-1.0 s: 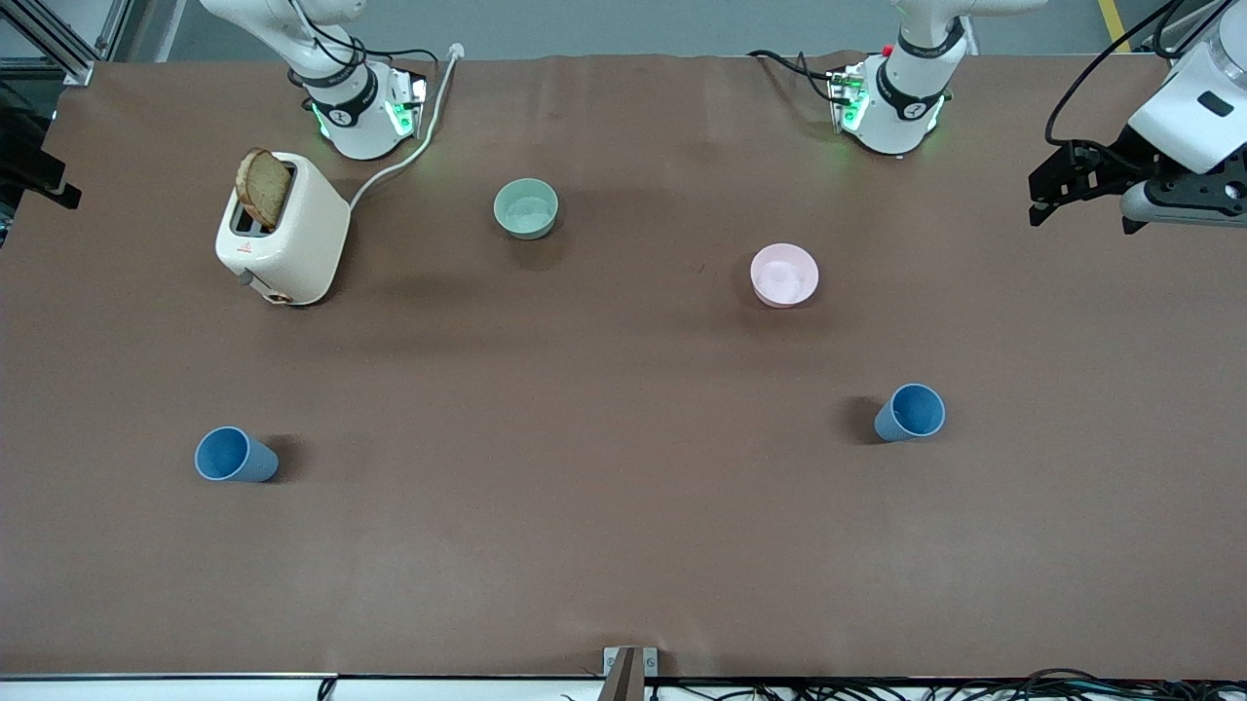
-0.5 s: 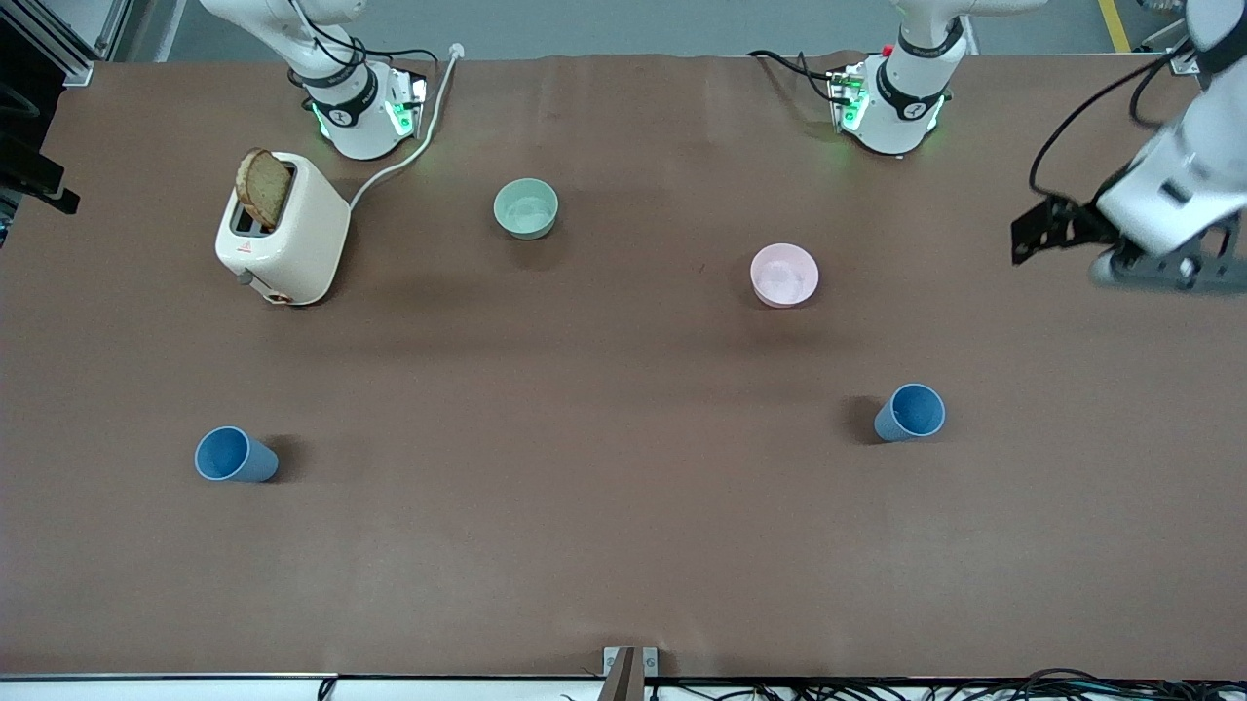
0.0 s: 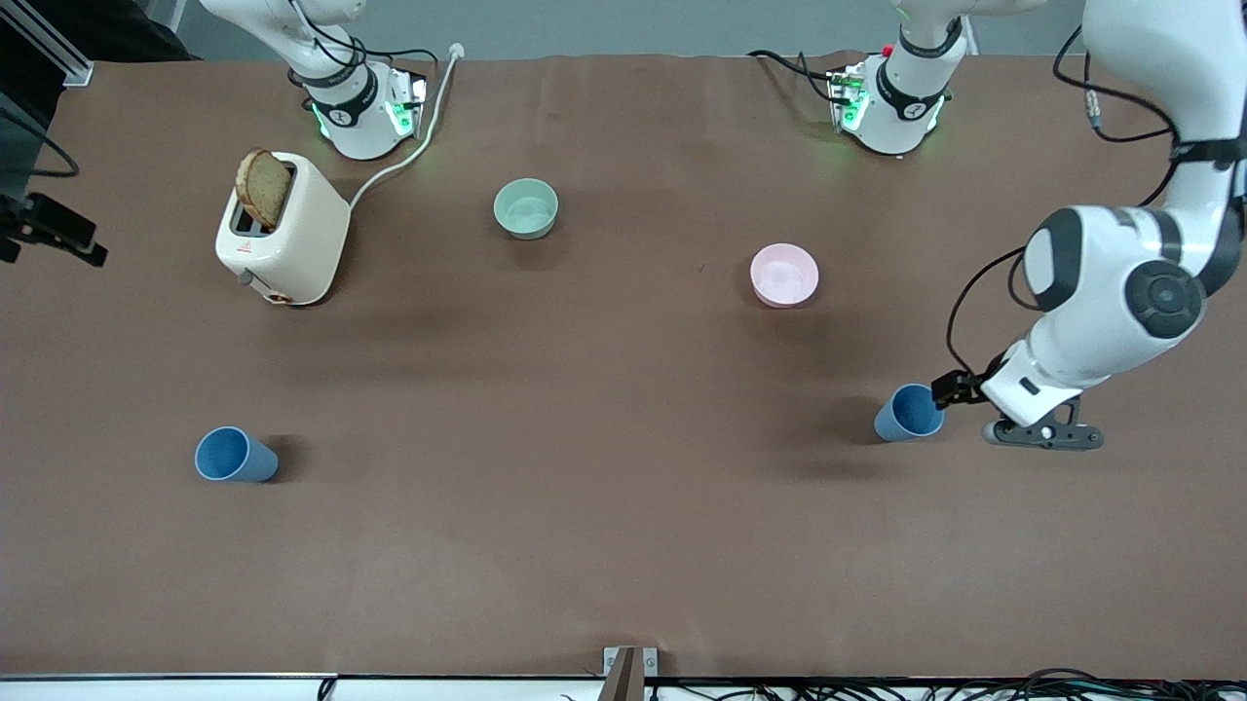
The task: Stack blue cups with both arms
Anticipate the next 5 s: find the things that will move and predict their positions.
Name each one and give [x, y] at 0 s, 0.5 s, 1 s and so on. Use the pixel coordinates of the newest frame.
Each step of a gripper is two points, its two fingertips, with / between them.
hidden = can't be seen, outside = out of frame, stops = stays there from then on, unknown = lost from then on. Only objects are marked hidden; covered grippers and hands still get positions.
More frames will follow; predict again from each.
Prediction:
blue cup: [910, 413] [910, 413] [901, 413] [837, 409] [683, 350] [642, 346] stops
blue cup: [236, 456] [236, 456] [236, 456] [236, 456] [236, 456] [234, 454] [227, 438] [241, 400] [401, 350] [557, 302] [620, 299]
robot's left gripper: [943, 403]/[1004, 408] [912, 414]/[958, 417] [927, 416]/[933, 416] [857, 414]/[860, 414] [699, 348]/[701, 348] [653, 342]/[656, 341] [645, 338]/[659, 334] [662, 376]/[713, 359] [805, 399]/[877, 386] [933, 364]/[1015, 364] [1037, 315]/[1127, 325]
robot's right gripper: [18, 254]/[99, 258] [108, 341]/[173, 346] [153, 398]/[210, 405] [169, 438]/[223, 444] [170, 454]/[219, 461] [199, 452]/[215, 454] [200, 434]/[203, 435] [195, 396]/[198, 397] [376, 347]/[380, 348] [549, 284]/[553, 284] [594, 299]/[598, 300]

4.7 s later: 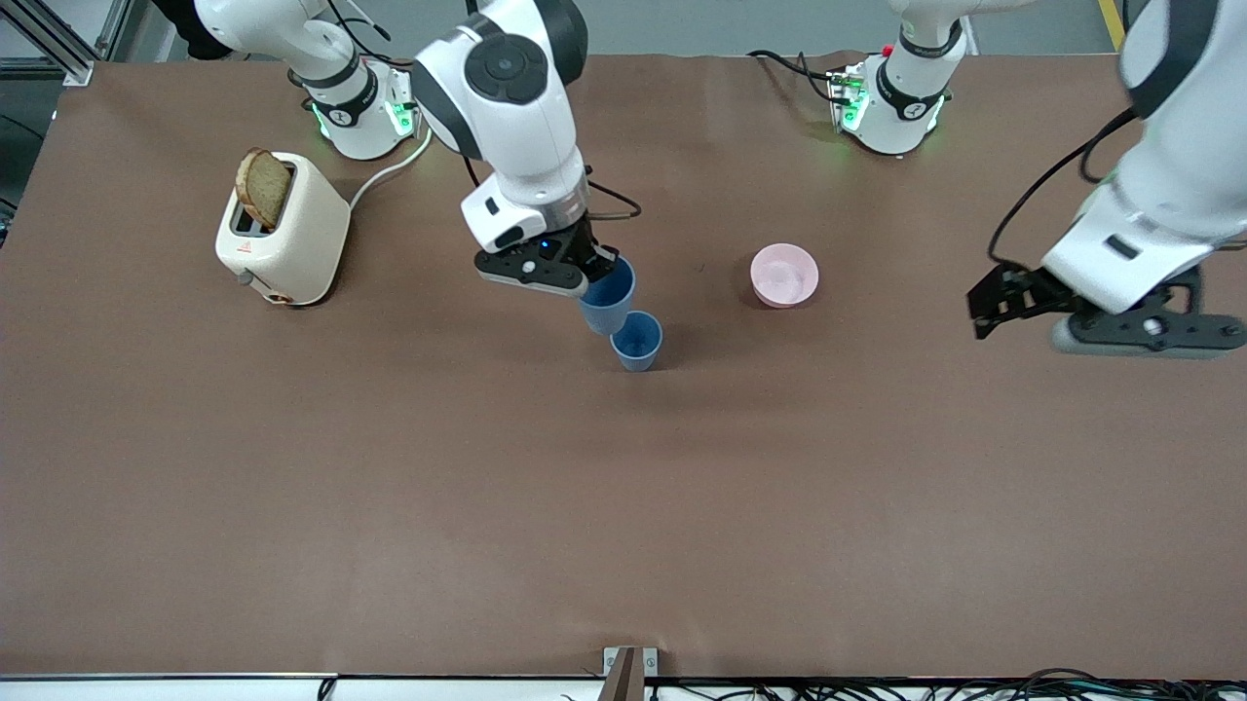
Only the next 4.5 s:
blue cup: [606, 294] [632, 304] [644, 308] [649, 306] [640, 317] [636, 331] stops
robot's left gripper: [981, 333]/[1069, 337] [1054, 313]/[1143, 325] [1037, 281]/[1124, 291] [1048, 244]/[1134, 249] [1051, 241]/[1137, 245] [1056, 244]/[1143, 248] [1039, 252]/[1125, 259] [1044, 239]/[1131, 246] [1045, 237]/[1132, 244] [1046, 247]/[1134, 254]
robot's right gripper: [576, 290]/[580, 291] [608, 300]/[612, 300] [615, 306]/[618, 306] [624, 302]/[627, 303] [615, 311]/[619, 311] [605, 321]/[615, 323] [543, 326]/[595, 339] [266, 339]/[321, 364] [119, 281]/[180, 294] outside/[62, 211]

